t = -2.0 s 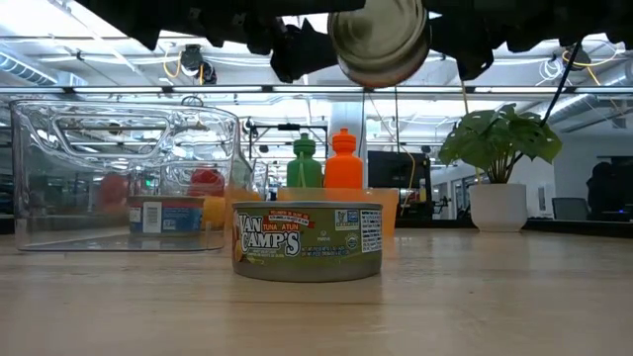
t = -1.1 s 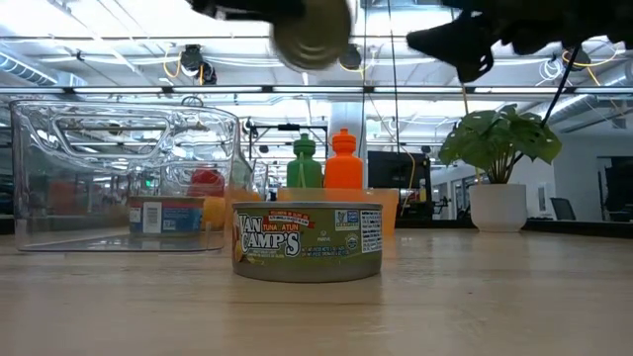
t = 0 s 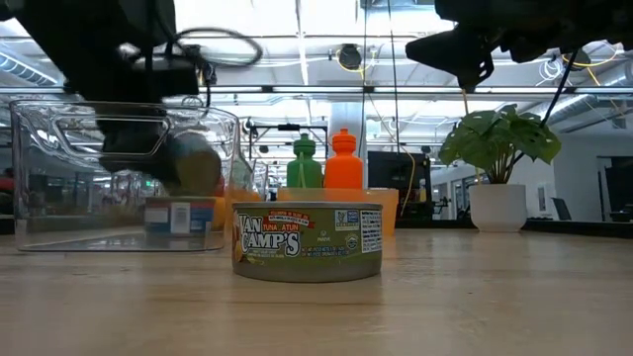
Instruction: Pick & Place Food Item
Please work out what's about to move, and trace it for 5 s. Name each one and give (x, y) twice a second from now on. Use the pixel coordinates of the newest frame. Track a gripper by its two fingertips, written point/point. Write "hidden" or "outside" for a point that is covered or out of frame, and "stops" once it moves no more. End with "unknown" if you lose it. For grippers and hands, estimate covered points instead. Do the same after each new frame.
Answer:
robot's left gripper: (177, 163)/(179, 183) (168, 175)/(174, 199) (183, 161)/(183, 182) (201, 151)/(213, 156) (201, 159)/(214, 160) (211, 136)/(205, 151) (207, 167)/(197, 185) (208, 172)/(201, 195) (205, 174)/(202, 191) (201, 172)/(199, 184) (208, 136)/(209, 129)

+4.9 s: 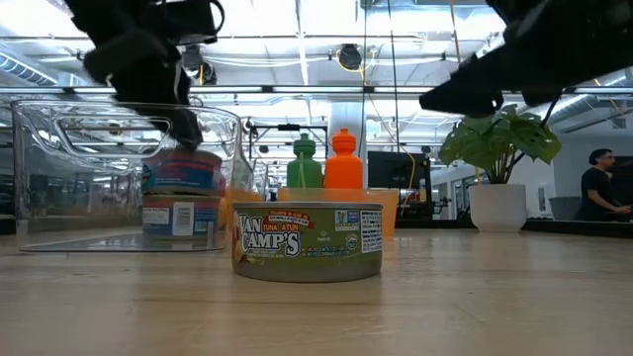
clear plastic bin: (133, 176) (133, 176) (146, 178) (151, 179) (126, 175) stops
robot's left gripper: (204, 143)/(198, 148) (191, 127)/(171, 86) (191, 163)/(180, 139) (201, 161)/(187, 133) (245, 42)/outside (263, 4)/outside outside (229, 29)/outside (212, 30)/outside (197, 23)/outside (198, 27)/outside

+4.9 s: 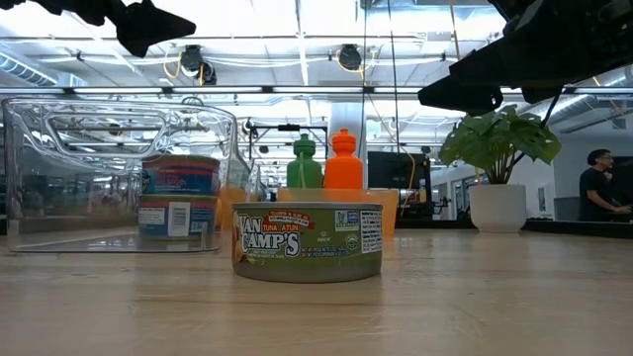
blue and pink salmon can: (180, 175) (180, 175) (180, 175) (180, 175) (176, 174) (176, 174) (177, 174) (184, 175) (191, 175) (200, 176) (193, 175)
blue can with barcode: (177, 217) (177, 217) (177, 217) (177, 217) (173, 217) (173, 217) (174, 217) (180, 217) (187, 217) stops
clear plastic bin: (126, 175) (126, 175) (126, 175) (126, 175) (120, 175) (120, 175) (122, 175) (133, 176) (143, 177) (153, 177) (146, 177)
robot's left gripper: (198, 27)/outside (207, 27)/outside (270, 78)/(276, 41) (306, 165)/(323, 172) (325, 209)/(326, 200) (334, 150)/(349, 142) (294, 202)/(311, 209) (275, 226)/(293, 238) (291, 245)/(297, 246) (309, 241)/(310, 241) (339, 185)/(339, 185)

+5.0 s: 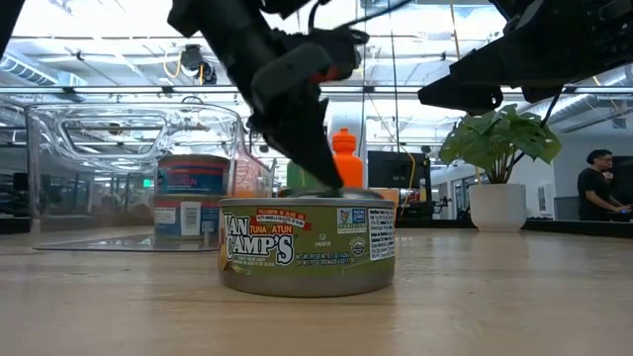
clear plastic bin: (146, 177) (146, 177) (145, 177) (141, 177) (136, 176) (136, 176) (136, 176) (132, 176) (127, 176) stops
green tuna can with pull tab: (338, 222) (357, 231) (357, 231) (361, 232) (382, 232) (382, 232) (360, 228) (419, 215) (479, 202) (483, 200) (478, 200)
robot's left gripper: (339, 185)/(339, 185) (358, 164)/(358, 164) (355, 167)/(360, 155) (324, 212)/(328, 211) (318, 261)/(319, 260) (317, 269)/(317, 269) (326, 246)/(326, 246) (326, 257)/(327, 259) (342, 231)/(347, 236) (394, 177)/(415, 174) (409, 175)/(437, 162)

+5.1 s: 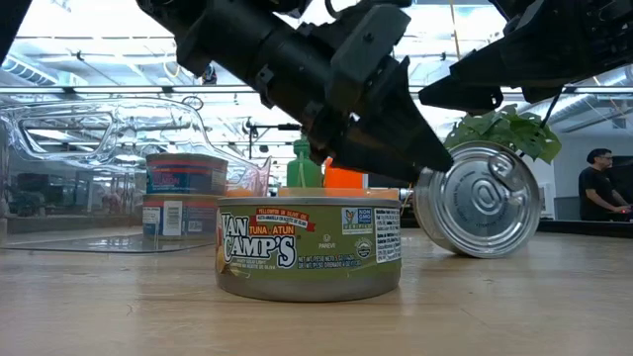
green tuna can with pull tab: (477, 200) (478, 200) (480, 200) (470, 195) (356, 77) (272, 109) (187, 141) (138, 174) (145, 195) (156, 195) (151, 195)
robot's left gripper: (419, 174)/(448, 160) (426, 180)/(457, 167) (441, 190)/(470, 181) (434, 195)/(447, 193) (333, 88)/(341, 85) (183, 95)/(184, 97) (116, 141)/(106, 141) (122, 191)/(117, 186) (141, 197)/(141, 182) (141, 156)/(133, 122) (234, 42)/outside

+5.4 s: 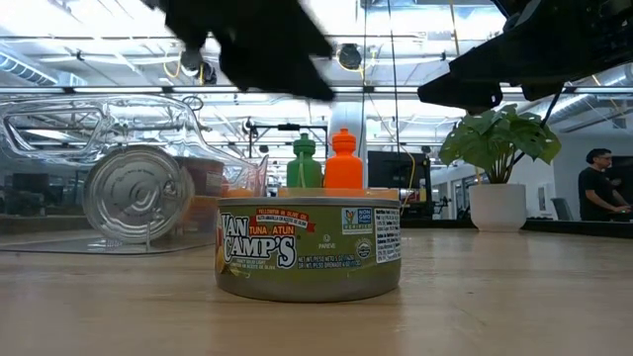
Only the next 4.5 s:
blue and pink salmon can: (185, 177) (185, 177) (173, 177) (135, 177) stops
blue can with barcode: (179, 217) (179, 217) (168, 217) (130, 216) stops
clear plastic bin: (117, 175) (117, 175) (96, 175) (71, 176) stops
green Van Camp's tuna can: (309, 249) (309, 249) (310, 241) (329, 200) (327, 203) (315, 204) (324, 204) (327, 204) (331, 204) (336, 204)
green tuna can with pull tab: (139, 194) (136, 194) (129, 194) (67, 194) (45, 194) (80, 194) (80, 194) (69, 194) (70, 194) (80, 194)
robot's left gripper: (335, 97)/(332, 55) (305, 201)/(309, 199) (282, 228)/(291, 231) (264, 255)/(268, 256) (302, 211)/(311, 211) (300, 172)/(320, 162) (305, 163)/(303, 173) (321, 151)/(313, 168) (332, 154)/(329, 164) (347, 159)/(336, 168)

